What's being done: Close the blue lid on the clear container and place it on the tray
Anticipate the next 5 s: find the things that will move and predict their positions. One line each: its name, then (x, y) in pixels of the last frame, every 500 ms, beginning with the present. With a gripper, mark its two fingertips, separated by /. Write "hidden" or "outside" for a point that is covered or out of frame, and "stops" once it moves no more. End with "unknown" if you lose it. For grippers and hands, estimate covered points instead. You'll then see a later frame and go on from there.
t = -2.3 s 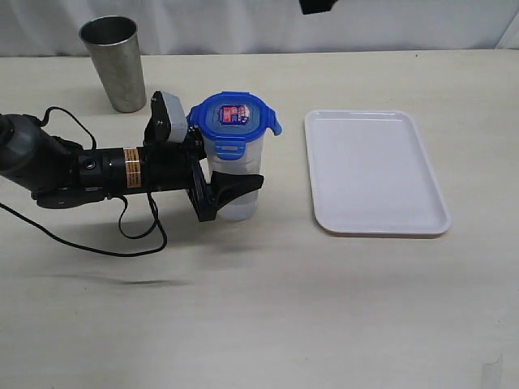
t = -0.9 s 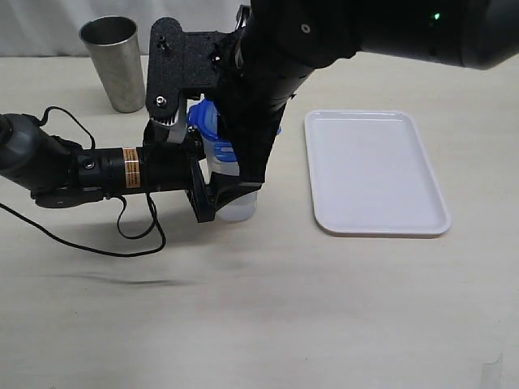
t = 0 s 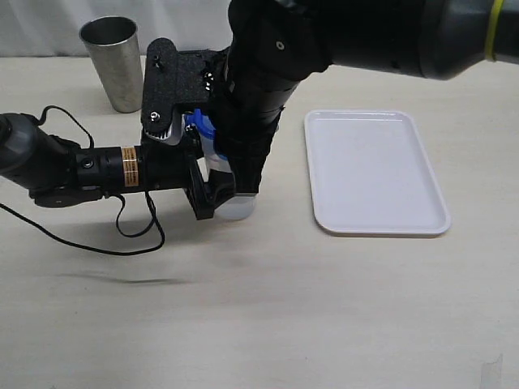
clear container with blue lid: (233, 154) (231, 151) (230, 149) (230, 149) (232, 151) (233, 153) (232, 154) (227, 155) (223, 155) (226, 162) (228, 166)
robot's left gripper: (245, 146)/(262, 183) (242, 143)/(259, 179) (239, 139)/(258, 172) (240, 141)/(257, 178) (246, 147)/(261, 187) (246, 147)/(261, 187) (246, 147)/(261, 187) (244, 146)/(259, 183) (241, 146)/(256, 184) (246, 147)/(253, 197) (247, 146)/(250, 199)
robot's right gripper: (233, 161)/(233, 128) (233, 162)/(232, 131) (232, 153)/(229, 123) (228, 159)/(227, 124) (219, 146)/(228, 102) (256, 42)/(291, 28) (249, 130)/(282, 131) (230, 132)/(256, 136) (222, 136)/(255, 135) (233, 51)/(267, 29) (227, 156)/(234, 118)

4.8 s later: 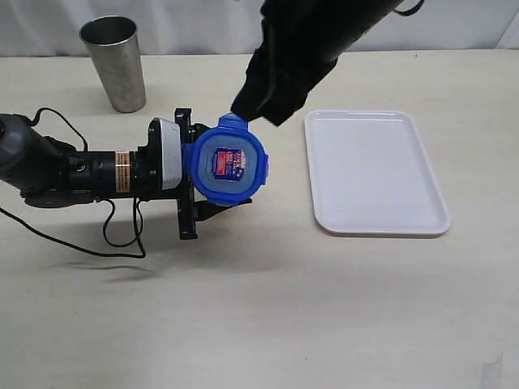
clear container with blue lid: (228, 165) (228, 166) (225, 175) (222, 177) (224, 152) stops
robot's left gripper: (248, 146)/(251, 199) (247, 146)/(250, 199) (248, 150)/(249, 203) (246, 151)/(248, 204) (241, 139)/(252, 185) (239, 140)/(252, 182) (235, 145)/(247, 186) (233, 145)/(244, 185) (233, 144)/(244, 184) (230, 142)/(244, 180) (230, 141)/(243, 179)
robot's right gripper: (238, 118)/(252, 84) (228, 159)/(234, 122) (224, 169)/(229, 142) (223, 167)/(228, 143) (248, 75)/(254, 65) (253, 131)/(255, 129) (261, 136)/(263, 134) (263, 135)/(269, 129) (184, 92)/(214, 81) (203, 122)/(230, 109) (205, 132)/(222, 117)

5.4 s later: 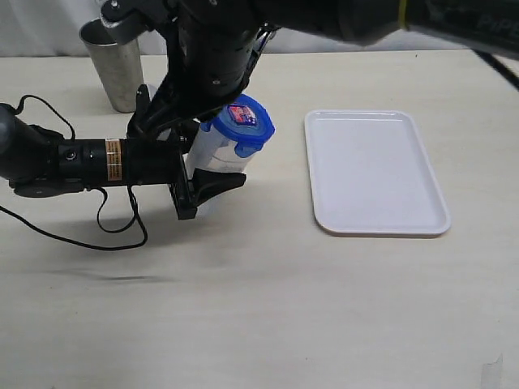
robot's right gripper: (198, 110)/(212, 98) outside outside outside outside outside outside outside outside outside outside

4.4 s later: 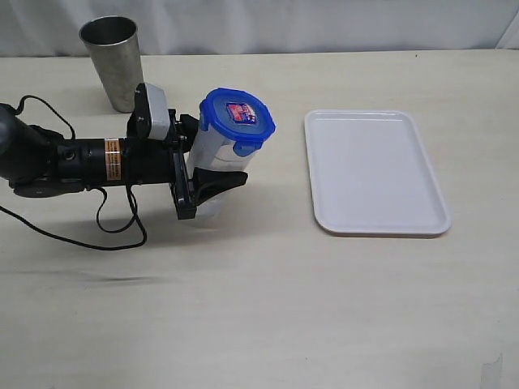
clear container with blue lid: (227, 148) (227, 148) (225, 142) (239, 129) (302, 95) (317, 93) (332, 91) (334, 89) (383, 122) (418, 103) (419, 114)
robot's left gripper: (234, 137)/(247, 177) (234, 137)/(247, 177) (234, 137)/(247, 177) (236, 116)/(254, 152) (304, 68)/(316, 113) (332, 67)/(298, 102) (350, 76)/(307, 100) (354, 81)/(308, 99) (389, 91)/(377, 139) (417, 85)/(444, 122) (429, 105)/(452, 143)

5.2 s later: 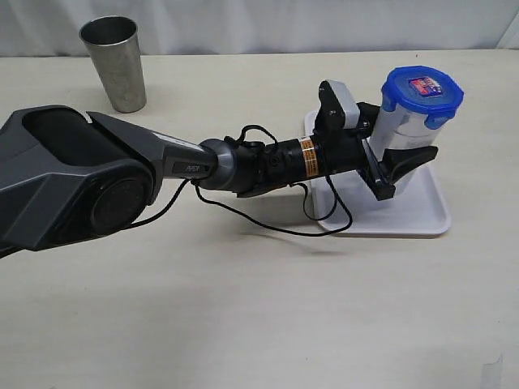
clear container with blue lid: (410, 126) (403, 129) (401, 129) (392, 134) (388, 133) (389, 134) (384, 132) stops
robot's left gripper: (415, 113)/(440, 148) (405, 117)/(431, 149) (402, 117)/(429, 149) (398, 112)/(433, 151) (386, 119)/(415, 158) (376, 135)/(395, 180) (348, 135)/(362, 176) (319, 130)/(326, 153) (294, 84)/(294, 84) (112, 52)/(112, 52) (56, 132)/(56, 132)

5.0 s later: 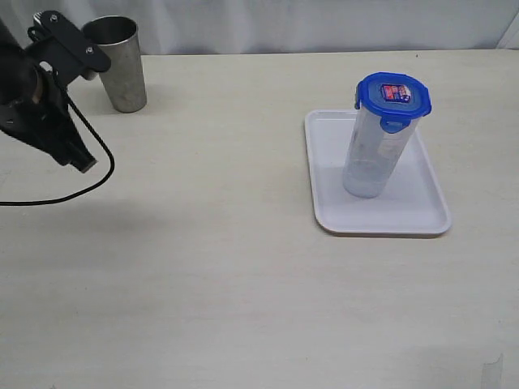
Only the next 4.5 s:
robot's left gripper: (56, 132)/(56, 132) (37, 44)/(37, 44) outside outside outside outside outside outside outside outside

